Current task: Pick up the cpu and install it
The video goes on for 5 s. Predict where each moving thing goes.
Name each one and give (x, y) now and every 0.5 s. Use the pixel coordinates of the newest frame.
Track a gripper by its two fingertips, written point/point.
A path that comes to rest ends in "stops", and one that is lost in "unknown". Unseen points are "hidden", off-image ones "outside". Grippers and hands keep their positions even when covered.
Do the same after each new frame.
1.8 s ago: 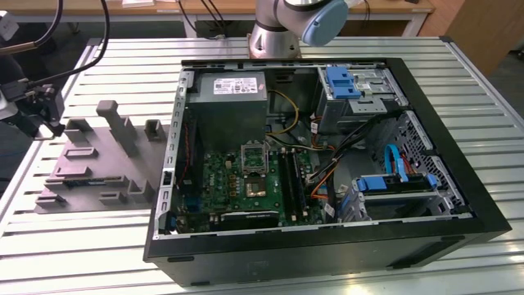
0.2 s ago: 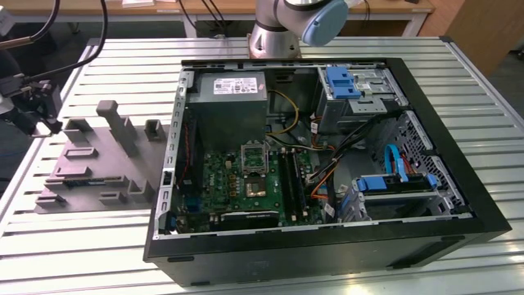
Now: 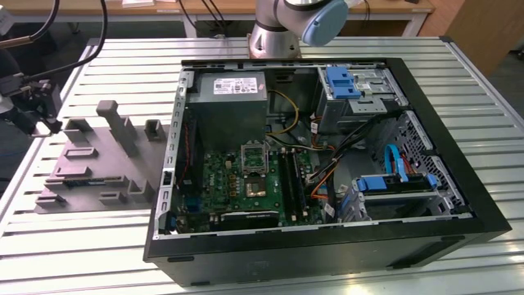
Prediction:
small square CPU chip: (42, 135) (41, 135) (40, 134) (39, 134) (39, 133) (38, 132) (37, 131) (36, 130) stops

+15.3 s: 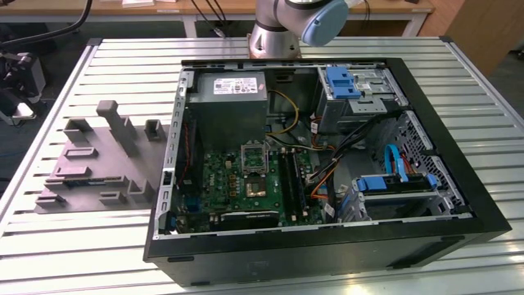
small square CPU chip: (23, 117) (22, 117) (22, 116) (22, 115) (21, 115) (20, 114) (20, 113) (19, 112) (18, 111) stops
gripper: (44, 118)/(20, 120) (43, 117)/(19, 119) (43, 117)/(19, 118) (42, 116)/(19, 118) (42, 116)/(18, 117) (41, 115)/(17, 116) (40, 114)/(16, 115) (39, 113)/(15, 115) stops

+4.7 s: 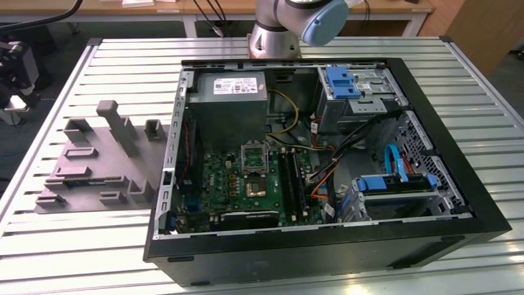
small square CPU chip: (16, 110) (15, 109) (14, 107) (12, 106) (11, 104) (9, 102) (7, 100) (5, 98) (4, 95) (3, 93) (2, 91)
gripper: (37, 111)/(13, 112) (36, 110)/(12, 111) (35, 108)/(10, 110) (34, 107)/(9, 109) (33, 106)/(7, 107) (31, 104)/(5, 105) (29, 102)/(3, 103) (27, 99)/(1, 101) (24, 97)/outside (22, 94)/outside (20, 92)/outside

